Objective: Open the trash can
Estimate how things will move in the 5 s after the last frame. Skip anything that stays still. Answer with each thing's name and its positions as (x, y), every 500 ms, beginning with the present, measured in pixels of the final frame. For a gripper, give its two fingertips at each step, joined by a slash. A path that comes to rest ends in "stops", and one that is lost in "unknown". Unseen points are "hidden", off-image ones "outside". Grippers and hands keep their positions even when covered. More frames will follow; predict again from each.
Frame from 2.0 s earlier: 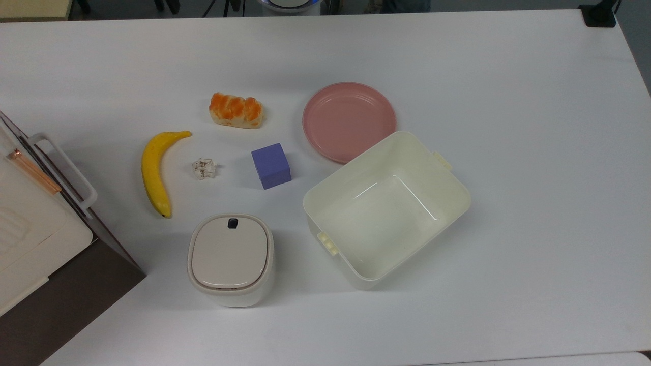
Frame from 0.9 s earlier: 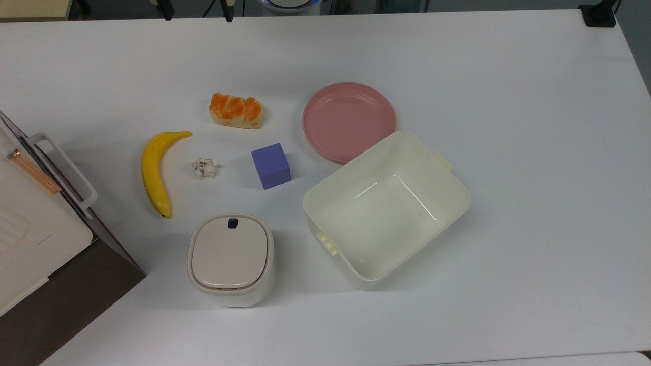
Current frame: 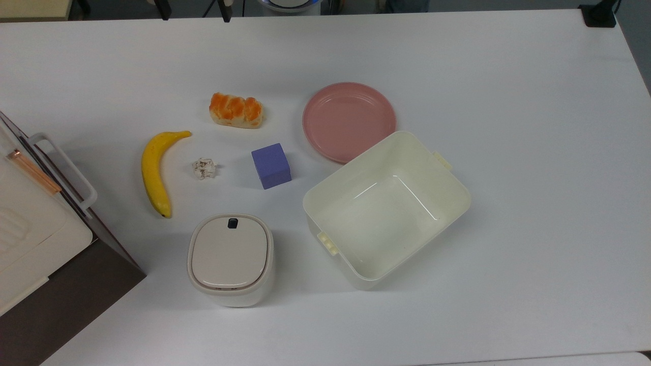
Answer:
gripper: (171, 21)/(226, 23) (166, 22)/(219, 25) (166, 23)/(219, 27) (176, 31)/(216, 34) (196, 44)/(204, 45) (221, 106)/(222, 106) (219, 167)/(219, 167) (211, 195)/(211, 195) (213, 219)/(214, 219) (218, 231)/(219, 231) (220, 231)/(221, 232)

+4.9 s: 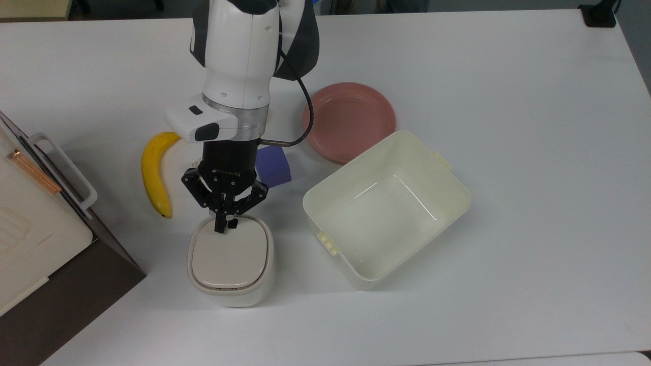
beige trash can lid: (229, 252) (229, 252) (228, 252) (227, 252) (222, 268) stops
gripper: (220, 231)/(221, 231) (221, 232)/(221, 232) (220, 232)/(221, 232) (213, 231)/(214, 231) (180, 198)/(181, 198) (180, 90)/(183, 91) (169, 17)/(217, 26) (190, 21)/(246, 28) (191, 18)/(249, 19) (190, 19)/(247, 18) (193, 6)/(251, 4)

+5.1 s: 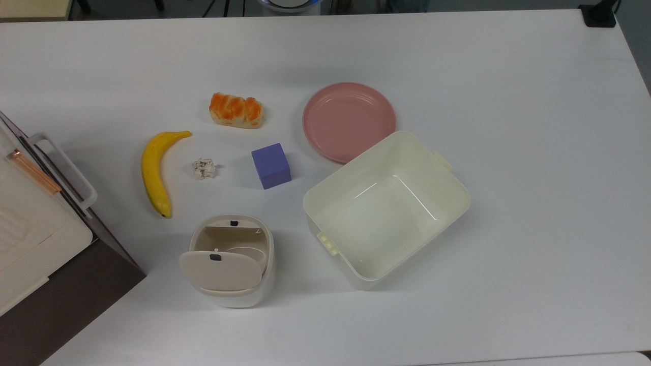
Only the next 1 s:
gripper: (195, 1)/outside outside outside

